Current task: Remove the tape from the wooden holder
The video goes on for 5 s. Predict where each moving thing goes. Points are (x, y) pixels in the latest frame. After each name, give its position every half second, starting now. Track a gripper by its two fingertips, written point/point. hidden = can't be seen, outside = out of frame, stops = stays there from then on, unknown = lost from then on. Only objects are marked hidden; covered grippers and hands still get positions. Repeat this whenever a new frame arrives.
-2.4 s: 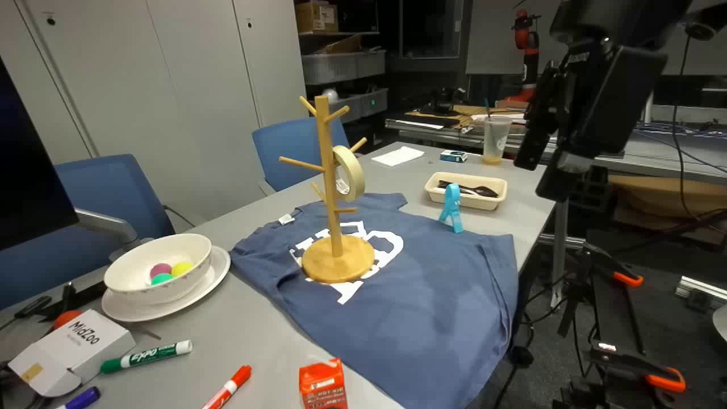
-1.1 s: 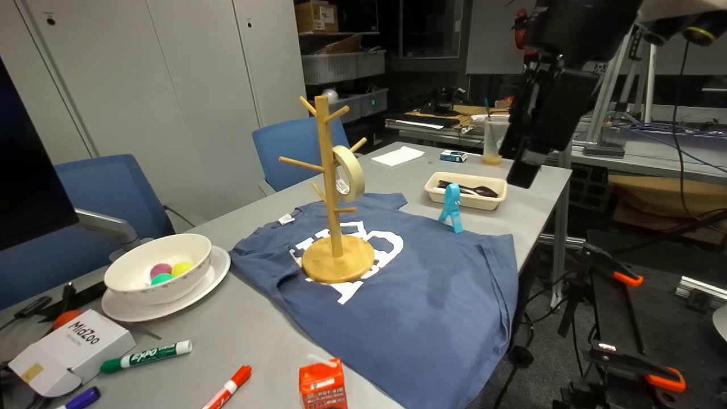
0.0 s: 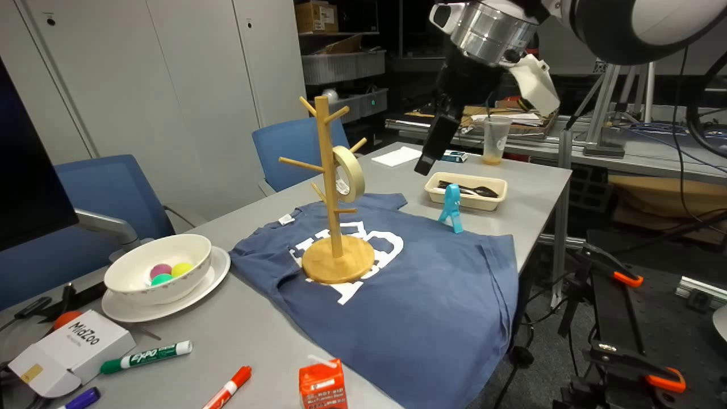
roll of beige masking tape: (348, 174) (348, 174) (348, 174) (348, 174) (348, 174) (348, 174) (348, 174) (348, 174) (345, 173) (356, 163) (373, 148)
gripper: (429, 145)/(421, 170) (422, 149)/(413, 174) (414, 151)/(404, 176) (399, 137)/(383, 158) (386, 155)/(368, 175) (367, 162)/(348, 182) (351, 183)/(339, 195) (343, 190)/(341, 193) (341, 186)/(339, 188) (345, 165)/(343, 167) (359, 146)/(357, 149)

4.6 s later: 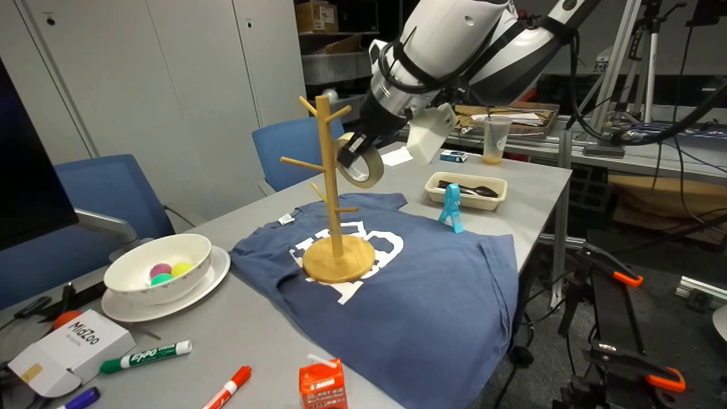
roll of beige masking tape: (359, 160) (376, 145) (393, 130) (411, 126) (435, 166) (457, 204) (444, 217) (436, 225) (434, 224) (428, 236) (422, 247)
gripper: (348, 161)/(346, 163) (361, 143)/(359, 145) (378, 120)/(375, 122) (402, 125)/(400, 128) (443, 170)/(441, 172) (457, 195)/(455, 197) (444, 210)/(442, 212) (446, 213)/(434, 222) (456, 198)/(434, 218) (452, 195)/(430, 215) (472, 227)/(451, 248)

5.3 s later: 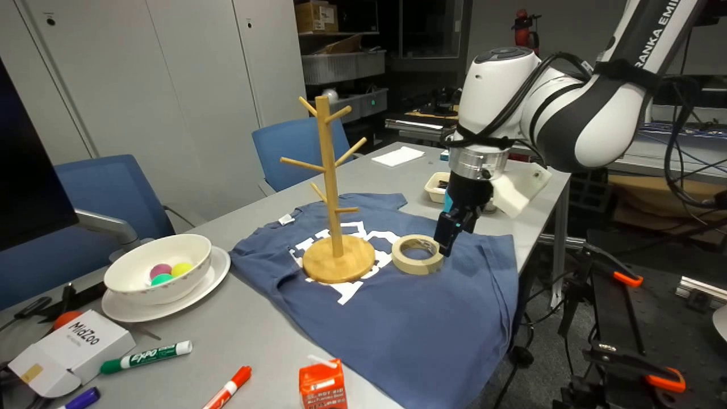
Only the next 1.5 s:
gripper: (466, 231)/(445, 252) (443, 191)/(423, 215) (429, 147)/(409, 172) (430, 141)/(410, 167)

